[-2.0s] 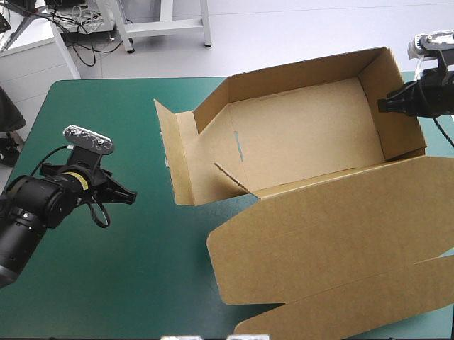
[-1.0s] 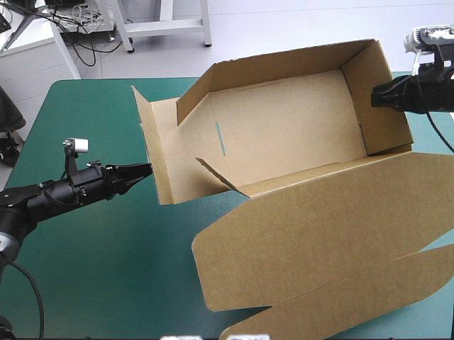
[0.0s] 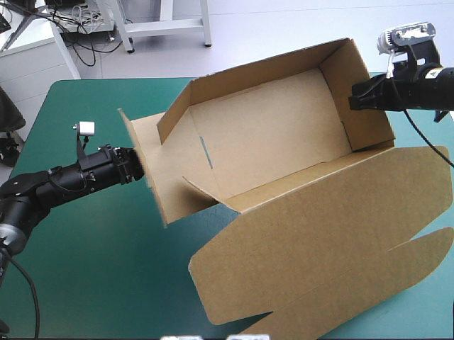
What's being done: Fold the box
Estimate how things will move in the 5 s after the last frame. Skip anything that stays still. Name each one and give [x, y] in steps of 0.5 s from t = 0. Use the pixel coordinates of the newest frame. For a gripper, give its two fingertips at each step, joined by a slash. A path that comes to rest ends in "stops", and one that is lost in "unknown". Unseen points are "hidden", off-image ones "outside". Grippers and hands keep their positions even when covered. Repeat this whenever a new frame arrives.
brown cardboard box: [296, 190] [295, 177] [289, 163] [287, 155] [283, 149] [277, 153] [271, 156] [268, 176] [268, 208] [266, 228] [265, 234]
left gripper: [162, 154]/[162, 159] [180, 140]/[181, 147] [186, 130]/[187, 138] [201, 115]/[202, 123] [214, 103]/[214, 111] [216, 100]/[216, 108] [217, 97]/[217, 106] [219, 107]/[219, 115] [223, 125]/[223, 134] [224, 141]/[223, 149] [227, 149]/[225, 157]
right gripper: [350, 98]/[351, 108] [336, 89]/[337, 99] [314, 81]/[316, 92] [317, 74]/[319, 86] [319, 70]/[320, 81] [314, 72]/[315, 83] [309, 75]/[310, 85] [303, 88]/[305, 98] [297, 109]/[299, 119] [290, 126]/[292, 135] [286, 134]/[292, 145]

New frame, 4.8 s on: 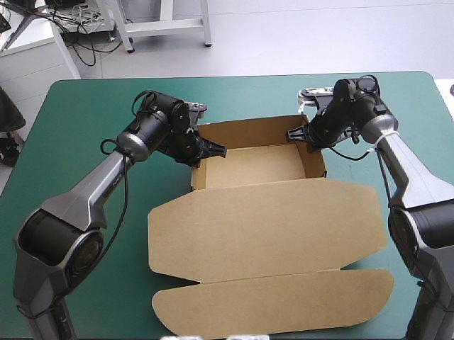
brown cardboard box: [266, 233] [263, 237] [262, 234] [262, 234] [262, 234] [262, 234] [265, 234] [306, 217] [365, 194] [384, 195] [400, 197]
left gripper: [226, 148]/[224, 156] [228, 151]/[226, 160] [221, 145]/[218, 153] [198, 135]/[195, 144] [159, 178]/[155, 187] [143, 258]/[138, 267] [141, 281]/[136, 291] [140, 280]/[135, 290] [140, 279]/[135, 290] stops
right gripper: [287, 132]/[289, 140] [283, 138]/[297, 155] [284, 136]/[292, 155] [290, 130]/[298, 148] [294, 128]/[303, 144] [291, 134]/[300, 151] [286, 141]/[291, 153] [330, 131]/[332, 140] [397, 115]/[397, 123] outside outside

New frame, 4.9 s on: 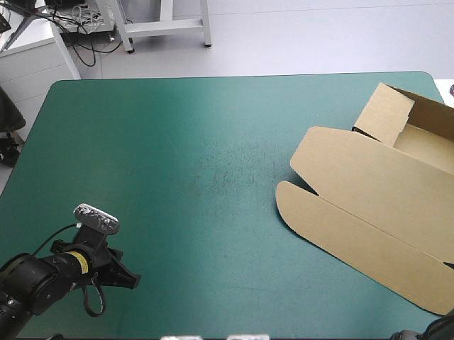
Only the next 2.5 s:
left gripper: [140, 276]/[135, 288] [140, 274]/[135, 285] [139, 273]/[134, 285] [130, 283]/[124, 296] [128, 299]/[121, 312] [128, 299]/[121, 312]
right gripper: outside outside [355, 138]/[357, 148] [336, 225]/[339, 236] [349, 295]/[354, 309] [352, 313]/[357, 328]

